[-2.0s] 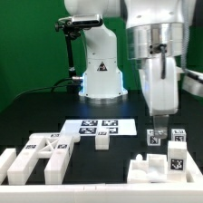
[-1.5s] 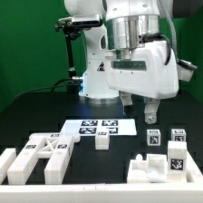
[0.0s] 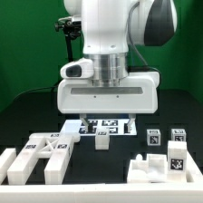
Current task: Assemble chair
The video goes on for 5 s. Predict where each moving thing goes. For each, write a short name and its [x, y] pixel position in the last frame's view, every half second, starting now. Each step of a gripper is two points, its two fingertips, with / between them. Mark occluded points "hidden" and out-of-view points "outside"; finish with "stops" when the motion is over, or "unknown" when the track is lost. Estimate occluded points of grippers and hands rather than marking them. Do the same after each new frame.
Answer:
white chair leg: [102, 138] [102, 138] [102, 138] [102, 138] [102, 138] [103, 138] [105, 130] [106, 118] [111, 117] [118, 118] [124, 124]
gripper: [92, 133]/[123, 132] [90, 133]/[120, 133] [89, 129]/[118, 127] [85, 132]/[113, 131] [91, 136]/[118, 137] [97, 137]/[111, 138] [97, 137]/[109, 138] [101, 115]/[114, 115] [101, 116]/[114, 115] [115, 111]/[130, 110] [118, 116]/[134, 116]

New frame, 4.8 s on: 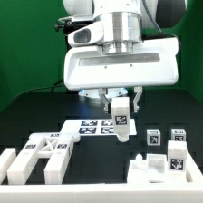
white chair leg: [121, 119] [128, 131] [135, 144] [137, 148] [138, 150] [139, 152] [140, 154] [142, 155] [140, 157] [139, 160] [139, 160]
gripper: [113, 113]/[129, 113] [122, 132]/[138, 132] [127, 138]/[143, 139] [130, 142]/[146, 143] [130, 143]/[146, 143] [130, 144]/[147, 144] [132, 145]/[149, 146] [134, 147]/[150, 147] [132, 153]/[149, 154] [124, 154]/[156, 155] [121, 154]/[159, 155]

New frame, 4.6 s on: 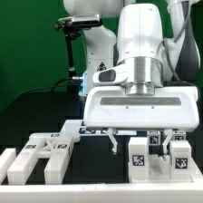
white chair leg: [139, 160] [139, 160] [139, 160] [139, 160] [138, 160] [141, 160] [142, 160] stops
gripper: [124, 154]/[156, 155] [120, 154]/[158, 155] [115, 136]/[154, 135] [121, 149]/[159, 149] [131, 152]/[147, 153] [135, 151]/[146, 156] [139, 150]/[142, 156] [131, 150]/[163, 156] [123, 152]/[161, 153] [131, 151]/[153, 154] [139, 151]/[146, 156]

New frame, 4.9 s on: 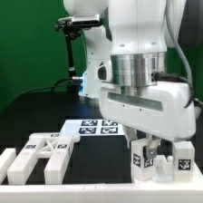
white chair leg: [143, 160] [143, 161] [143, 161] [142, 161] [137, 161] [135, 161] [139, 161] [141, 162] [141, 162] stops
gripper: [137, 151]/[148, 156] [139, 151]/[143, 157] [121, 150]/[152, 155] [118, 154]/[155, 153] [126, 154]/[148, 153] [136, 152]/[149, 155] [148, 153]/[151, 159] [137, 151]/[159, 159] [126, 151]/[159, 154] [127, 155]/[163, 155] [137, 154]/[153, 156]

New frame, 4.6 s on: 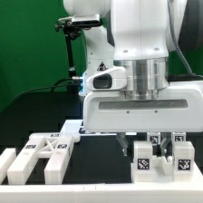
gripper: [131, 155]/[158, 155] [140, 154]/[154, 157] [147, 154]/[151, 159] [138, 153]/[156, 162] [122, 153]/[154, 157] [124, 154]/[162, 154] [135, 153]/[151, 155] [144, 151]/[151, 157] [148, 152]/[148, 159] [144, 141]/[148, 154] [143, 131]/[148, 143]

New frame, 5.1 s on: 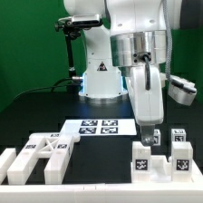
white chair leg: [141, 163] [141, 163] [141, 163] [141, 163] [141, 163] [141, 163] [141, 163] [141, 163] [141, 163] [114, 149] [105, 143]
white chair seat with attached leg: [163, 171] [163, 171] [163, 171] [163, 171] [163, 171] [163, 171] [163, 171] [163, 171] [163, 171] [133, 160] [123, 150]
gripper: [143, 131]/[149, 142] [135, 131]/[162, 136] [129, 132]/[163, 134] [112, 135]/[147, 136] [109, 152]/[144, 154] [118, 170]/[153, 172] [122, 174]/[146, 175] [132, 174]/[134, 174] [131, 174]/[134, 174] [108, 164]/[110, 164] [88, 128]/[90, 128]

